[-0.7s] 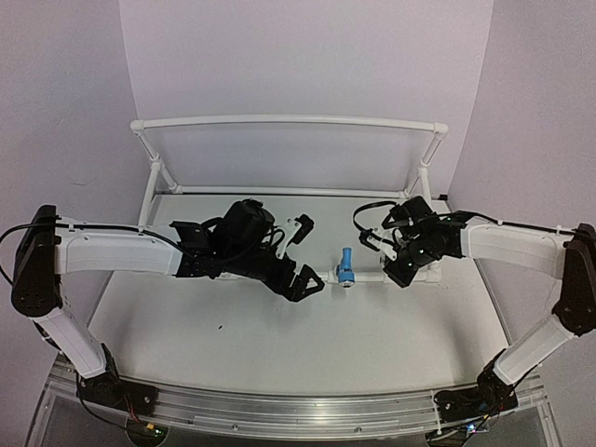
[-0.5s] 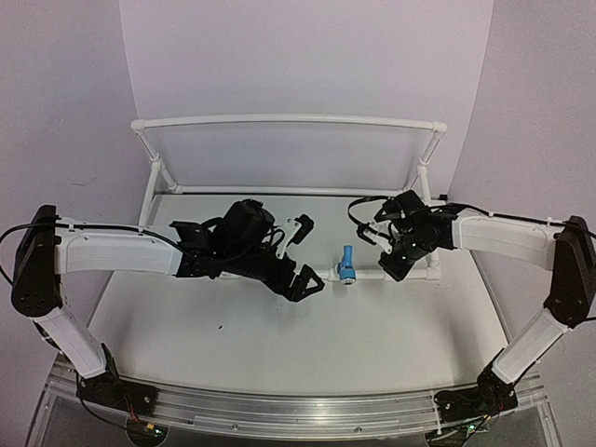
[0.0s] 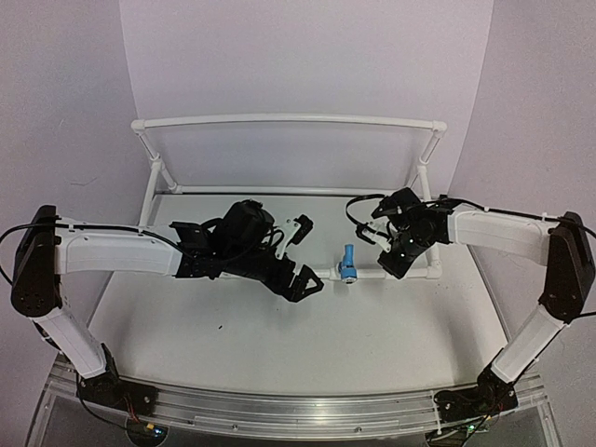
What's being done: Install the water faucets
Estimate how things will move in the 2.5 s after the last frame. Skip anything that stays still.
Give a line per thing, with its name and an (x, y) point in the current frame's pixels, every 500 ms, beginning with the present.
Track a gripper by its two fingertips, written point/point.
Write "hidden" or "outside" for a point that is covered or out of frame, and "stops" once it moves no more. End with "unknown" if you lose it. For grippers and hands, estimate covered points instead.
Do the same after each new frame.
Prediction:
robot's right gripper: (386, 266)/(388, 263) (383, 252)/(397, 227) (390, 271)/(400, 244) (396, 270)/(402, 256) (396, 269)/(402, 260) (387, 264)/(408, 242)

